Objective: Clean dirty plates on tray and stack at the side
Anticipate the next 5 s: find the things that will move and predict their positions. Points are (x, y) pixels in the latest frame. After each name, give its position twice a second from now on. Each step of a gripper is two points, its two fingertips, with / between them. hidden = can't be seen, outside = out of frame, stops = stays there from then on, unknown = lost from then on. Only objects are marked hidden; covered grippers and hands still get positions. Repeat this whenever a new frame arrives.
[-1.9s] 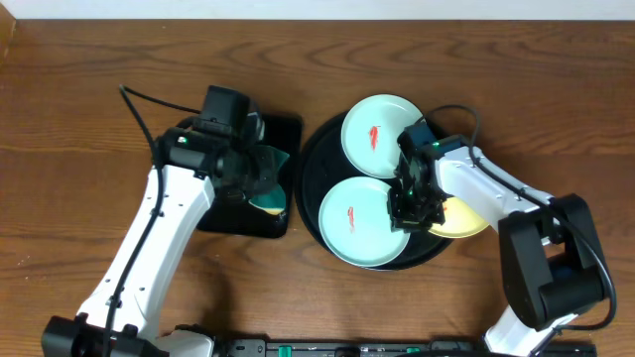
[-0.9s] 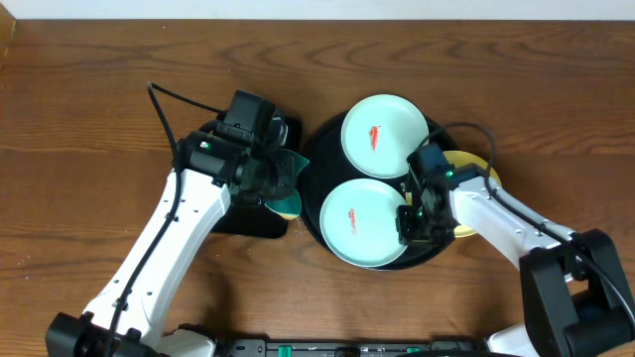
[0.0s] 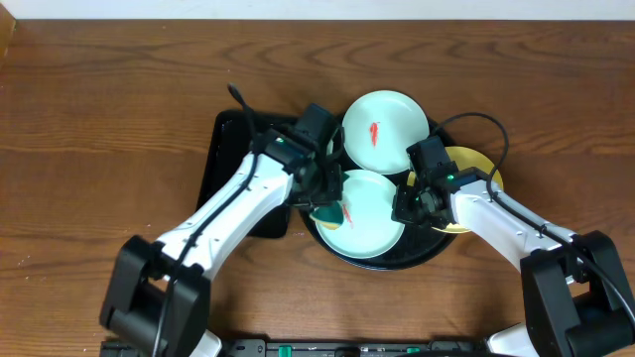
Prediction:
green and yellow sponge: (328, 202) (351, 215) (339, 211) (354, 203) (365, 204) (338, 202) (306, 195) (275, 189) (257, 190) (250, 197) (248, 198)
mint plate with thin red smear: (360, 213) (359, 212) (356, 208) (359, 204) (362, 202) (359, 200) (361, 203) (364, 207) (372, 198) (385, 180) (387, 165)
mint plate with thick red smear: (386, 132) (387, 131) (394, 131) (404, 129) (407, 128) (411, 130) (408, 130) (404, 129) stops
yellow plate: (455, 189) (456, 190) (454, 197) (459, 200) (463, 198) (458, 205) (459, 202) (461, 198) stops
robot's left gripper: (329, 197)/(332, 197) (361, 216)/(364, 216) (328, 207)/(330, 207) (347, 192)/(350, 192) (376, 207)/(378, 207) (324, 195)/(327, 195) (315, 179)/(317, 179) (266, 156)/(269, 155) (241, 179)/(263, 175) (228, 178)/(268, 171) (226, 178)/(266, 171)
robot's right gripper: (403, 214)/(403, 214) (403, 213)/(403, 213) (400, 214)/(400, 214) (404, 212)/(404, 212) (407, 211)/(407, 211) (403, 213)/(403, 213) (405, 214)/(405, 214) (405, 211)/(405, 211) (418, 181)/(418, 181) (424, 166)/(424, 166) (423, 161)/(423, 161)

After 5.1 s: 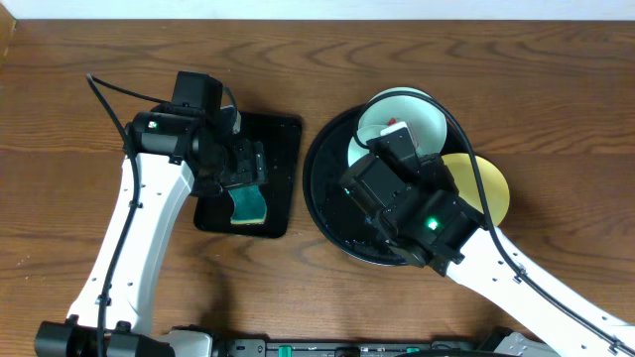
mint plate with thin red smear: (387, 163) (385, 167) (384, 170) (382, 173) (397, 170) (500, 153) (559, 151) (553, 168) stops
yellow plate: (461, 196) (461, 196) (461, 196) (461, 196) (461, 196) (461, 196) (461, 196) (461, 196) (461, 196) (457, 196) (440, 198)
robot's right gripper: (424, 160)/(424, 160) (420, 161)/(420, 161) (420, 161)/(420, 161) (416, 161)/(416, 161) (411, 169)/(411, 169) (511, 148)/(511, 148) (608, 185)/(608, 185) (584, 169)/(597, 188) (496, 193)/(517, 202) (505, 210)/(505, 210) (463, 213)/(463, 213)

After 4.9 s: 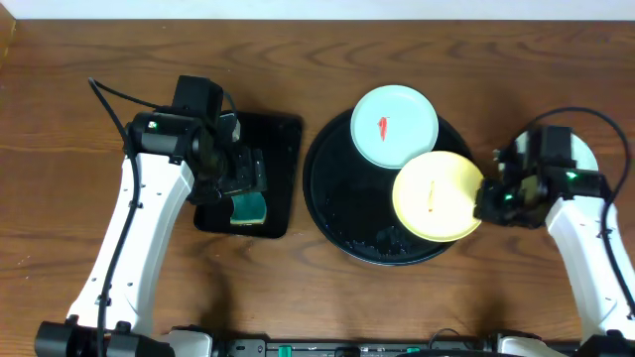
green and yellow sponge: (248, 198) (248, 198) (248, 198) (248, 201) (247, 205) (254, 193) (317, 192) (369, 202) (362, 209) (363, 202) (379, 202)
yellow plate: (440, 196) (440, 202) (440, 202) (432, 208) (424, 216) (392, 211) (383, 207) (381, 207) (378, 206) stops
robot's left gripper: (224, 188)/(265, 180) (223, 184)/(264, 177) (218, 198)/(256, 190) (233, 203)/(261, 196) (245, 202)/(247, 201) (251, 190)/(254, 189) (318, 183)/(321, 183) (375, 214)/(377, 214) (372, 215)/(374, 215) (340, 198)/(342, 198) (393, 209)/(396, 208)
robot's right gripper: (478, 208)/(478, 208) (436, 198)/(441, 198) (483, 195)/(491, 197) (483, 203)/(495, 206) (468, 220)/(468, 220) (435, 206)/(435, 206) (423, 207)/(423, 207) (422, 210)/(422, 210) stops

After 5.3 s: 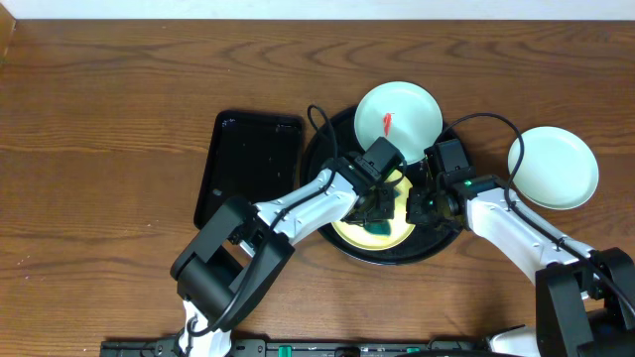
green and yellow sponge: (380, 211) (354, 185) (313, 189) (245, 203) stops
yellow plate: (374, 206) (372, 206) (382, 203) (403, 193) (399, 188) (399, 184) (401, 182) (403, 179) (404, 178) (411, 171) (480, 143)
robot's left gripper: (375, 214)/(377, 214) (327, 183)/(330, 183) (281, 155)/(283, 155) (232, 177)/(250, 173) (218, 164)/(253, 158) (210, 174)/(254, 166) stops
robot's right gripper: (417, 212)/(417, 212) (417, 213)/(417, 213) (423, 209)/(423, 209) (446, 185)/(446, 185) (438, 173)/(438, 173) (429, 175)/(429, 175) (434, 173)/(434, 173) (435, 172)/(435, 172) (435, 172)/(435, 172) (436, 171)/(436, 171) (547, 148)/(547, 148)

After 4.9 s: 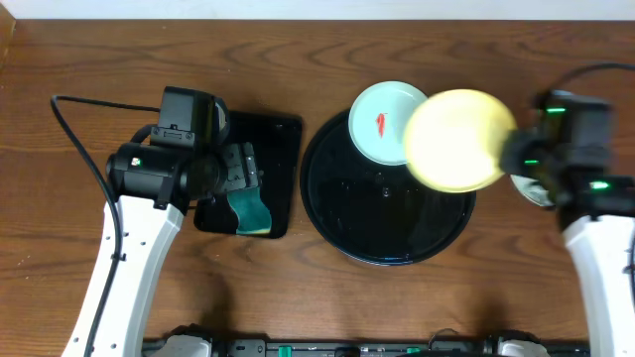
green and yellow sponge: (249, 205) (249, 205) (249, 205) (249, 205) (249, 205) (249, 205) (250, 206) (254, 209) (254, 205) (298, 185) (363, 178)
mint plate with thick red smear: (392, 123) (392, 123) (392, 123) (393, 123) (394, 130) (392, 166) (391, 187) stops
yellow plate: (460, 141) (558, 152) (555, 160) (554, 166) stops
robot's left gripper: (210, 174)/(254, 166) (210, 174)/(254, 166) (210, 174)/(254, 166) (210, 174)/(254, 166) (210, 174)/(254, 166) (210, 174)/(254, 166) (208, 186)/(251, 178) (243, 207)/(256, 203) (249, 203)/(251, 202) (290, 160)/(293, 160) (368, 169)/(370, 169)
robot's right gripper: (514, 141)/(514, 141) (600, 178)/(600, 178) (554, 127)/(573, 141) (421, 124)/(444, 121) (431, 131)/(431, 131) (442, 178)/(442, 178) (429, 173)/(444, 173) (437, 155)/(452, 154) (438, 161)/(452, 160) (438, 181)/(452, 182) (429, 188)/(429, 188)

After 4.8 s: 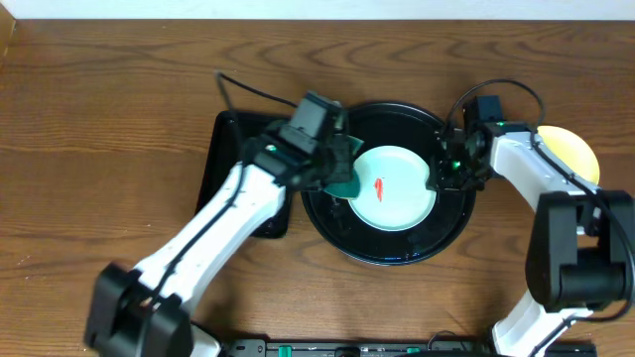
green and yellow sponge: (343, 170) (393, 189) (391, 187) (389, 184) (386, 182) (380, 181) (374, 180) (326, 172) (258, 170) (239, 193) (243, 199)
mint plate with thick red smear: (391, 187) (390, 188) (387, 189) (385, 189) (383, 189) (382, 189) (381, 189) (384, 189) (391, 184) (392, 169) (388, 165)
robot's left gripper: (344, 161)/(347, 161) (395, 185)/(397, 185) (366, 187)/(368, 187) (356, 179)/(359, 179) (406, 187)/(408, 187) (355, 189)/(357, 190) (340, 179)/(343, 180) (331, 159)/(333, 159) (247, 148)/(249, 147) (230, 177)/(235, 176) (227, 185)/(254, 179)
robot's right gripper: (428, 186)/(435, 186) (429, 189)/(429, 189) (427, 190)/(427, 190) (423, 193)/(423, 193) (423, 193)/(423, 193) (422, 193)/(422, 193) (421, 194)/(421, 194) (421, 193)/(421, 193) (433, 175)/(433, 175) (437, 152)/(437, 152) (425, 154)/(425, 154)

